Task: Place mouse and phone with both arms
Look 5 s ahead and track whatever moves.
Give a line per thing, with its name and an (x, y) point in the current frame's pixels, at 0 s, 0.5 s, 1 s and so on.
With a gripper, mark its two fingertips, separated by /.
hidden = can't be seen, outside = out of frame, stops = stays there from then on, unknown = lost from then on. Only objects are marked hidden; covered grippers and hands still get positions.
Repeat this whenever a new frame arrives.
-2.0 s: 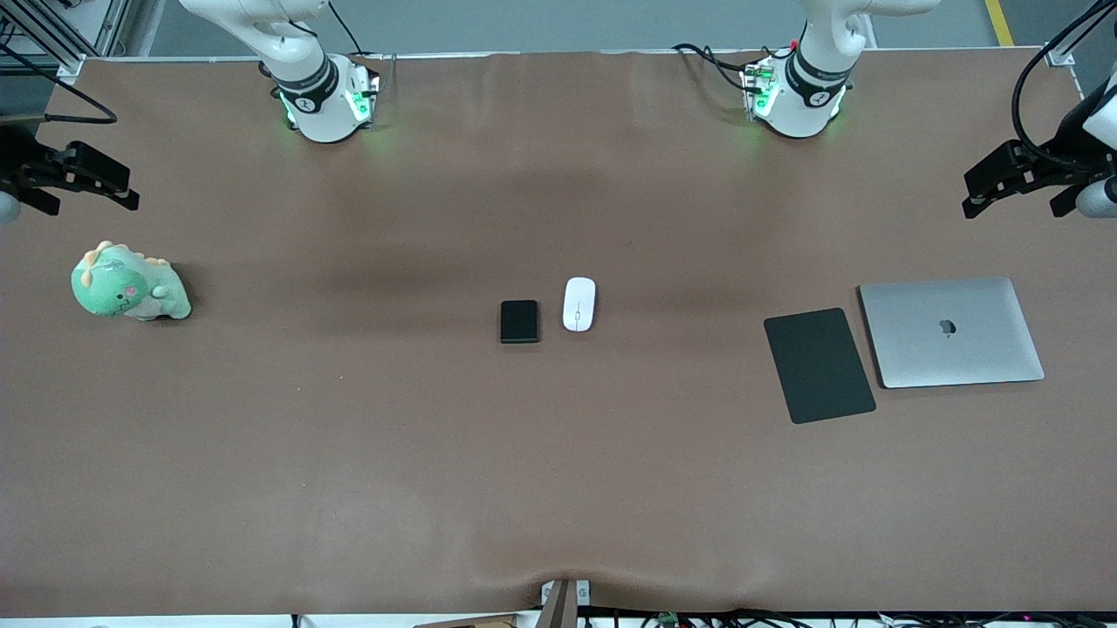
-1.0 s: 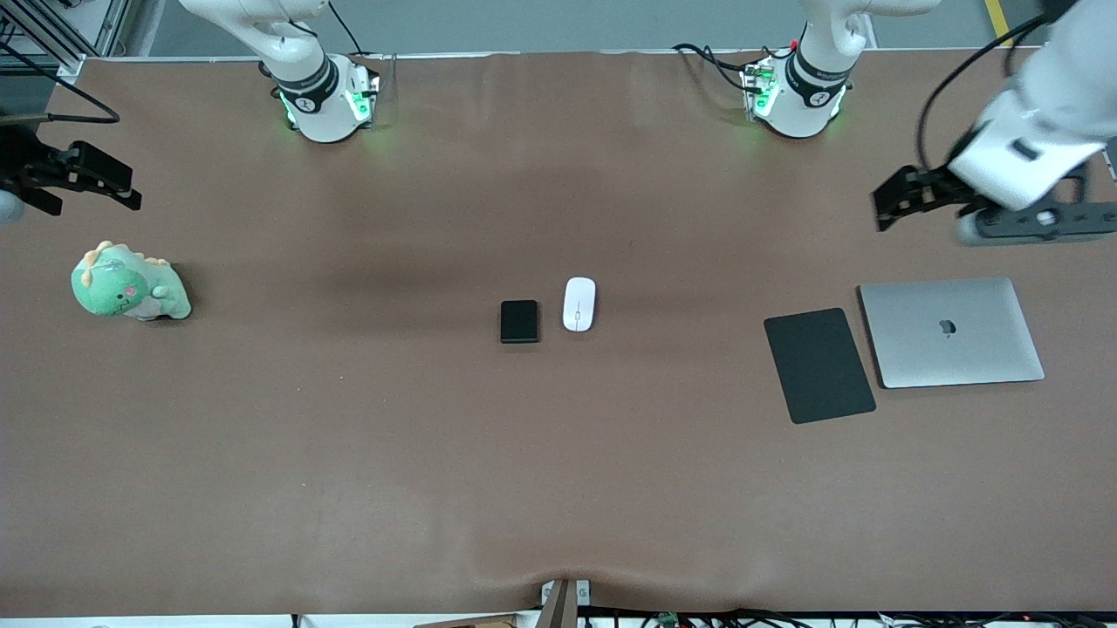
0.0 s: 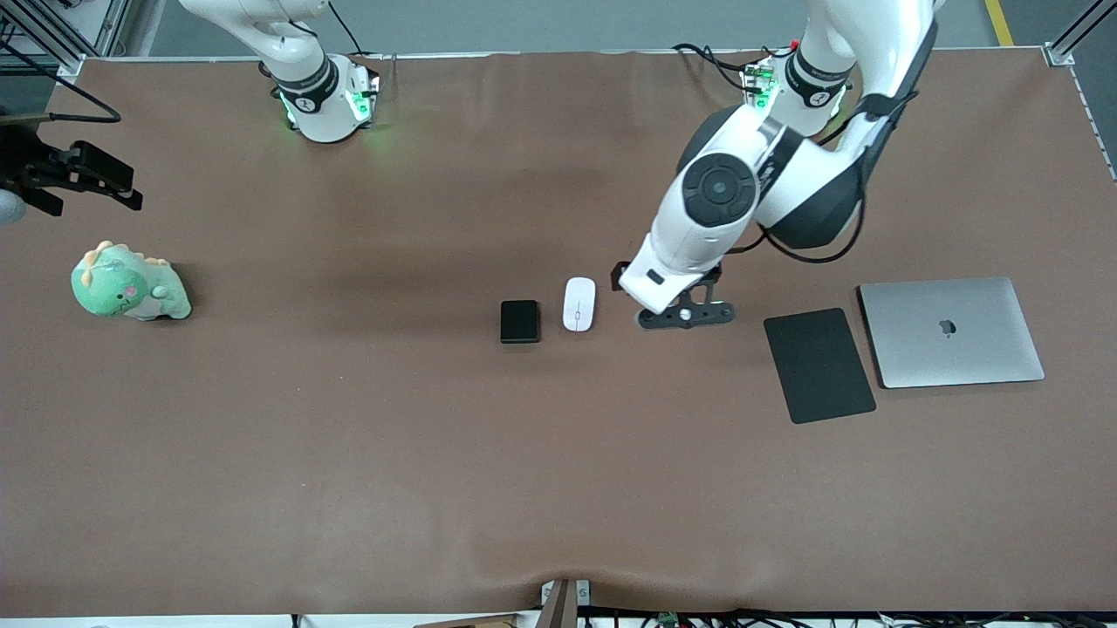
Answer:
white computer mouse: (579, 304) (579, 304) hidden hidden hidden hidden hidden hidden hidden (822, 370) (822, 370)
robot's left gripper: (630, 290)/(685, 286) (589, 295)/(640, 297) (568, 302)/(614, 307) (560, 297)/(603, 303) (559, 297)/(599, 303) (574, 307)/(602, 310) (661, 344)/(693, 342) (775, 363)/(807, 361) (815, 368)/(846, 367) (811, 370)/(841, 370) (804, 367)/(840, 367)
robot's right gripper: (73, 217)/(144, 211) (76, 221)/(147, 215) (93, 234)/(161, 227) (143, 265)/(208, 254) (199, 282)/(260, 272) (241, 292)/(300, 284) (305, 303)/(362, 299) (367, 314)/(422, 309) (424, 322)/(476, 317) (459, 332)/(507, 328) (485, 339)/(530, 336)

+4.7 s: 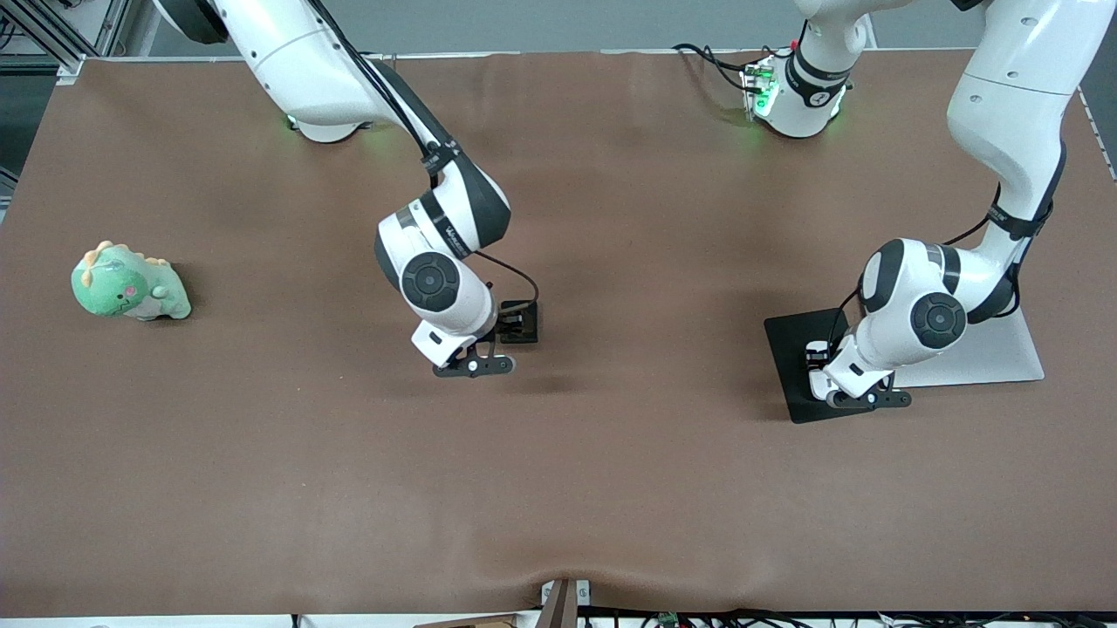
small black phone: (518, 321) (518, 321) (518, 321) (518, 321) (518, 321) hidden (444, 347) (376, 348) (319, 340) (286, 322) (253, 304)
robot's left gripper: (809, 368)/(838, 368) (802, 370)/(848, 370) (851, 379)/(908, 377) (925, 349)/(997, 342) (957, 282)/(1040, 276) (984, 224)/(1068, 220) (985, 208)/(1067, 203) (988, 208)/(1070, 203) (989, 208)/(1071, 203) (993, 209)/(1075, 202) (999, 209)/(1080, 202)
robot's right gripper: (473, 337)/(520, 333) (489, 338)/(533, 335) (502, 327)/(546, 326) (498, 328)/(541, 326) (507, 328)/(543, 328) (489, 335)/(527, 338) (425, 350)/(463, 359) (357, 348)/(396, 356) (310, 345)/(347, 351) (272, 326)/(308, 331) (242, 308)/(276, 310)

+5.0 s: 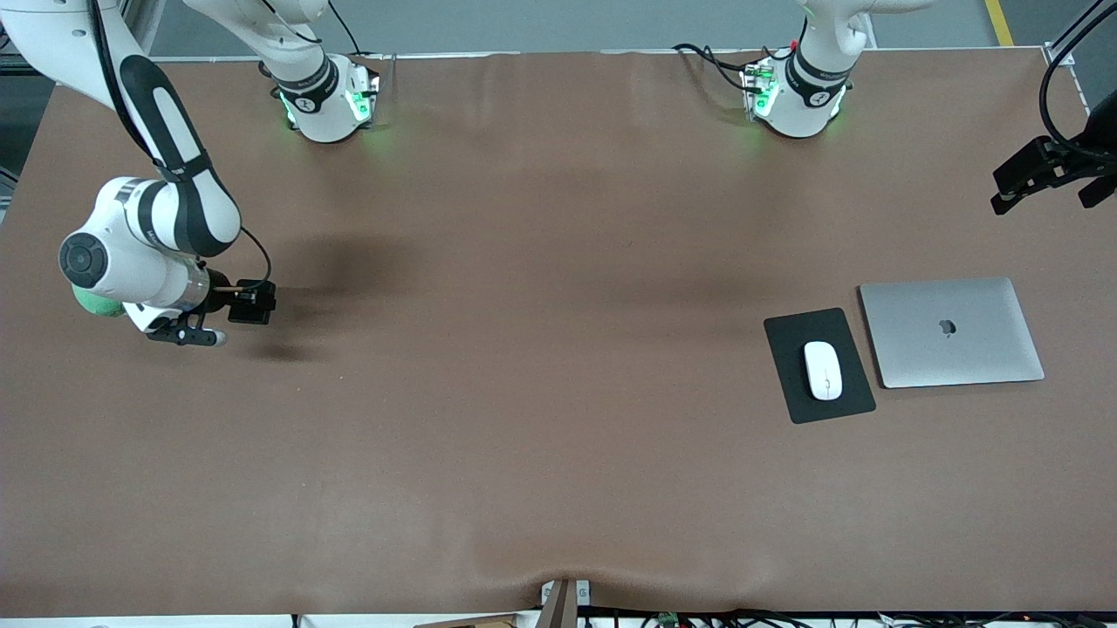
robot's left gripper: (999, 209)/(1080, 202) (999, 209)/(1080, 202) (999, 209)/(1080, 202) (997, 209)/(1078, 202) (993, 208)/(1075, 202) (991, 209)/(1072, 204) (985, 207)/(1066, 203) (982, 204)/(1063, 199) (976, 203)/(1057, 199) (972, 203)/(1052, 199) (964, 201)/(1043, 199)
robot's right gripper: (242, 308)/(276, 310) (240, 307)/(273, 308) (246, 308)/(278, 309) (223, 312)/(264, 312) (195, 338)/(241, 334) (141, 343)/(196, 335) (88, 324)/(150, 313) (53, 242)/(121, 227) (77, 200)/(144, 185) (87, 211)/(159, 195) (59, 214)/(132, 200)

